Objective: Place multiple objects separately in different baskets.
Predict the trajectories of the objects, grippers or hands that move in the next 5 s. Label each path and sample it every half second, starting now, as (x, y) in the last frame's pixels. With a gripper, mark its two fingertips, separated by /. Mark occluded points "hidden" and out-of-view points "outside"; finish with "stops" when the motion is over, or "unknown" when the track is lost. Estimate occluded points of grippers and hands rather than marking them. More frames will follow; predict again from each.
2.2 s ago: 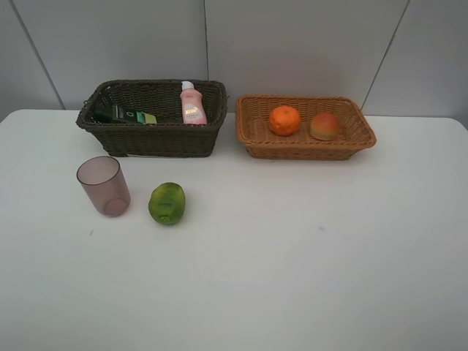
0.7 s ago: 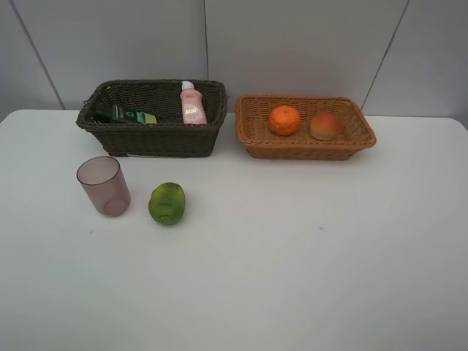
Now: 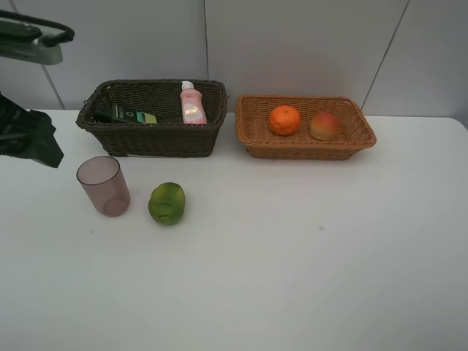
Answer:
translucent pink cup: (104, 186) (104, 186) (104, 186) (106, 187) (107, 185) (113, 181) (114, 172) (115, 124) (132, 65) (161, 36) (173, 62)
left gripper: (22, 155)/(57, 167) (89, 156)/(134, 171) (109, 174)/(151, 186) (111, 178)/(150, 191) (118, 184)/(146, 194) (126, 187)/(139, 192) (128, 180)/(135, 183) (131, 130)/(138, 133) (148, 69)/(155, 72) (174, 41)/(182, 43) (184, 69)/(190, 71)

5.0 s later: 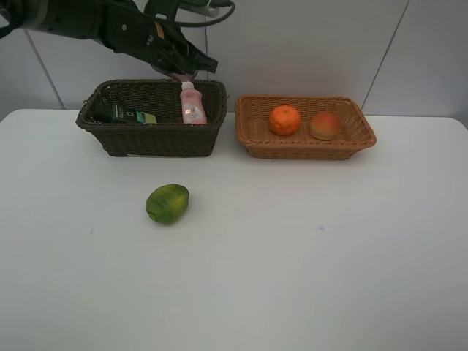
translucent pink cup: (174, 64) (170, 108) (170, 111) (170, 114) stops
left gripper: (184, 71)/(191, 74) (175, 105)/(181, 108) (169, 102)/(182, 107) (163, 100)/(182, 106) (154, 114)/(187, 121) (144, 140)/(193, 145) (142, 169)/(191, 175) (143, 184)/(189, 196) (148, 192)/(187, 210) (153, 192)/(187, 212) (157, 192)/(186, 209)

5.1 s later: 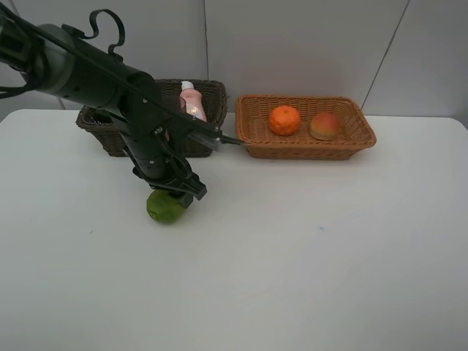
green lime: (167, 204) (168, 205) (190, 179) (227, 133) (265, 87) (267, 118) (264, 128) (260, 129) (264, 132) stops
left gripper: (158, 192)/(185, 208) (158, 193)/(187, 207) (180, 169)/(208, 180) (218, 126)/(243, 133) (255, 83)/(278, 86) (256, 113)/(279, 118) (253, 121)/(278, 128) (244, 104)/(277, 114) (195, 71)/(228, 82) (50, 89)/(103, 96) outside

